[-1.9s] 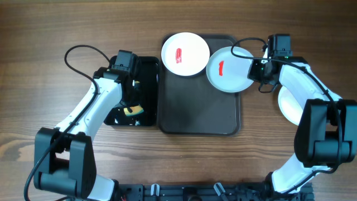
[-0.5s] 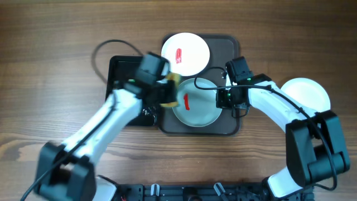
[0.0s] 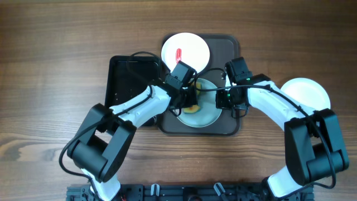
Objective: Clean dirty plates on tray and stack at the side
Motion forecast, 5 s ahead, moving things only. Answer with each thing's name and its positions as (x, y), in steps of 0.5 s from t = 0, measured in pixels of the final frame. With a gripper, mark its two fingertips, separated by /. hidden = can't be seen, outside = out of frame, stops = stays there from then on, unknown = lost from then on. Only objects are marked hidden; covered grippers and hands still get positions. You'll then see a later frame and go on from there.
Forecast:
yellow sponge: (192, 98) (188, 96) (203, 99) (187, 98) (200, 99) (195, 95) (196, 93) (197, 92) (200, 88) (197, 92) (203, 94)
robot's left gripper: (192, 100)/(192, 100) (188, 97)/(188, 97) (208, 106)/(208, 106) (182, 99)/(182, 99) (203, 104)/(203, 104) (187, 98)/(187, 98) (201, 98)/(201, 98) (188, 94)/(188, 94) (198, 90)/(198, 90) (197, 94)/(197, 94) (197, 95)/(197, 95)

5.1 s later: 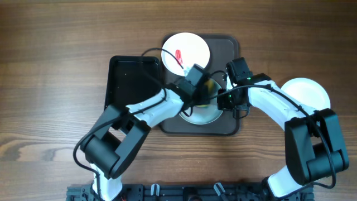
light blue plate: (201, 100) (200, 104) (201, 102) (199, 104) (199, 105) (199, 106) (200, 107) (196, 94) (160, 79) (146, 66) (139, 54)
yellow sponge: (204, 94) (205, 99) (196, 94) (206, 98) (193, 101) (167, 102) (138, 103) stops
robot's left gripper: (203, 96)/(203, 96) (201, 101)/(201, 101) (195, 95)/(195, 95) (210, 103)/(210, 103) (187, 101)/(187, 101) (169, 88)/(169, 88) (137, 105)/(138, 105) (119, 102)/(143, 92) (115, 94)/(141, 87) (105, 105)/(132, 98) (101, 105)/(129, 97)
robot's right gripper: (223, 106)/(223, 106) (223, 106)/(223, 106) (224, 107)/(224, 107) (223, 107)/(224, 107) (223, 107)/(223, 107) (223, 107)/(223, 107) (225, 109)/(225, 109) (224, 91)/(224, 91) (189, 72)/(189, 72) (158, 55)/(158, 55) (159, 41)/(159, 41)

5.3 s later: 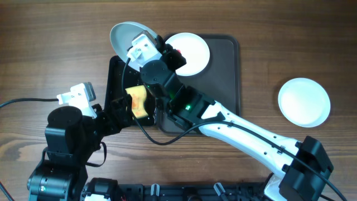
light blue plate: (136, 46) (136, 45) (139, 44) (151, 48) (189, 66) (235, 60) (260, 75) (298, 95) (305, 102) stops
robot's right gripper: (159, 38)/(159, 38) (158, 36)/(158, 36) (160, 35)/(160, 35) (173, 48)/(173, 48) (217, 63)/(218, 63) (263, 75)/(263, 75) (291, 88)/(291, 88) (315, 116)/(315, 116) (310, 111)/(315, 124) (228, 85)/(240, 89) (202, 50)/(216, 48)

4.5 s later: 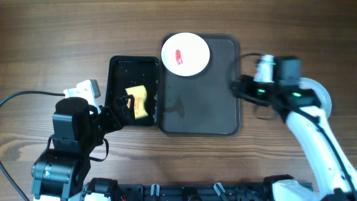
white plate: (185, 54) (185, 54) (185, 54) (193, 64) (195, 76) (196, 89) stops
yellow sponge: (137, 102) (137, 102) (137, 102) (137, 102) (137, 102) (137, 103) (137, 103) (138, 103) (138, 96) (164, 80) (178, 83)
robot's left gripper: (104, 107)/(131, 98) (104, 107)/(131, 98) (104, 107)/(131, 98) (104, 107)/(131, 98) (106, 107)/(133, 98) (113, 105)/(138, 96) (128, 107)/(144, 102) (137, 105)/(137, 105) (135, 98)/(135, 98) (159, 80)/(159, 80) (193, 88)/(193, 88)
robot's right gripper: (228, 85)/(240, 89) (202, 50)/(216, 48) (206, 51)/(212, 49) (215, 60)/(215, 60) (225, 89)/(225, 90) (212, 103)/(220, 105) (216, 95)/(227, 97) (216, 96)/(227, 98) (221, 89)/(237, 94) (213, 96)/(225, 98) (218, 96)/(218, 96)

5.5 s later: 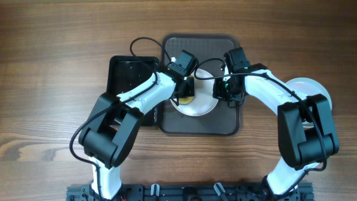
yellow sponge: (187, 90) (201, 86) (189, 92) (200, 84) (186, 90) (204, 90) (199, 84) (191, 82) (198, 86) (204, 89) (202, 85)
robot's left gripper: (184, 92)/(184, 92) (202, 90)/(202, 90) (186, 95)/(186, 95) (201, 89)/(202, 89) (183, 92)/(183, 92) (201, 95)/(202, 95) (189, 89)/(189, 89) (187, 86)/(187, 86) (197, 84)/(197, 84) (188, 94)/(189, 94) (198, 85)/(199, 85)

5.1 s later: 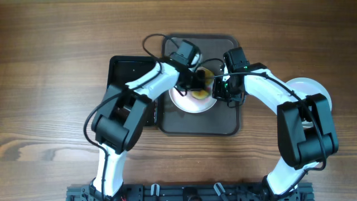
white plate: (193, 89) (193, 89) (193, 89) (193, 90) (193, 91) (191, 87) (188, 80) (168, 67) (137, 51) (136, 46) (136, 34)
yellow sponge: (202, 84) (181, 88) (205, 92) (183, 88) (149, 88) (132, 95) (132, 100) stops
robot's left gripper: (204, 89)/(204, 89) (179, 90)/(179, 90) (205, 97)/(205, 97) (179, 88)/(179, 88) (144, 89)/(144, 88) (126, 105)/(135, 103) (116, 100)/(142, 93) (103, 94)/(133, 87) (91, 104)/(123, 99) stops
robot's right gripper: (217, 97)/(217, 97) (217, 97)/(217, 97) (217, 97)/(217, 97) (217, 97)/(217, 97) (216, 96)/(217, 96) (216, 95)/(216, 95) (226, 89)/(227, 89) (192, 63)/(192, 63) (166, 39)/(166, 39) (159, 33)/(159, 33) (158, 28)/(158, 28)

